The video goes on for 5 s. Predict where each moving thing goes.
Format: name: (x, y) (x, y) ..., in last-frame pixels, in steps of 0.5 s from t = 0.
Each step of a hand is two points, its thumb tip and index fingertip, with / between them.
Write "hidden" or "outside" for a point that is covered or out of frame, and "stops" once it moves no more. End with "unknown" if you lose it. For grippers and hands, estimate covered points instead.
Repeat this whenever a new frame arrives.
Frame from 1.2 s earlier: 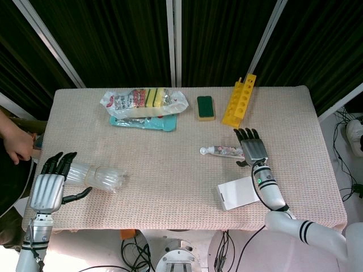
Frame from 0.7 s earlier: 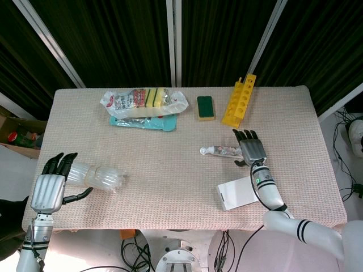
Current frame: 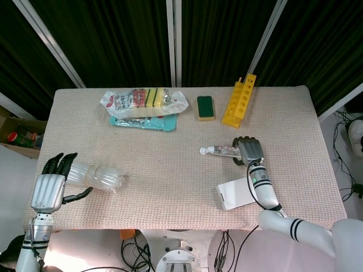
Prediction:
toothpaste tube with white flip cap: (225, 151) (225, 151) (224, 151) (222, 148) (220, 146) (215, 143) (204, 141) (185, 148) (180, 149) stops
left robot hand: (92, 188)/(77, 154) (91, 188)/(75, 154) (90, 188)/(74, 154) (90, 188)/(74, 154) (90, 187)/(74, 154) (95, 178)/(82, 141) (106, 159)/(99, 121) (121, 135)/(133, 107) (140, 129)/(166, 110) (155, 134)/(183, 115) (164, 138)/(190, 117)
right robot hand: (234, 158)/(234, 145) (231, 158)/(231, 146) (230, 157)/(230, 146) (228, 155)/(229, 146) (226, 154)/(227, 145) (220, 151)/(222, 142) (209, 149)/(211, 139) (193, 156)/(195, 145) (187, 158)/(189, 147) stops

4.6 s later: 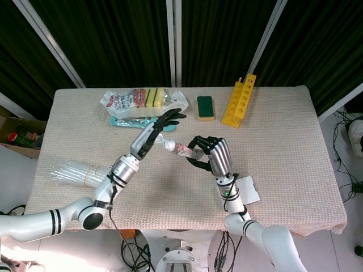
toothpaste tube with white flip cap: (181, 149) (183, 150) (179, 150) (181, 149) (182, 149) (181, 150) (184, 150) (186, 149) (193, 146) (221, 130) (243, 144)
left robot hand: (157, 135)/(186, 116) (166, 139)/(191, 117) (178, 155)/(192, 120) (178, 154)/(190, 116) (179, 156)/(191, 114) (186, 163)/(197, 119) (190, 169)/(200, 123) (193, 171)/(201, 127) (180, 155)/(185, 109) (121, 138)/(118, 101) (98, 152)/(89, 115)
right robot hand: (187, 158)/(189, 147) (187, 158)/(189, 147) (183, 159)/(185, 147) (184, 158)/(188, 148) (185, 159)/(189, 148) (183, 159)/(188, 148) (185, 157)/(189, 147) (187, 156)/(192, 146) (196, 155)/(200, 144) (225, 139)/(230, 129) (269, 134)/(291, 102)

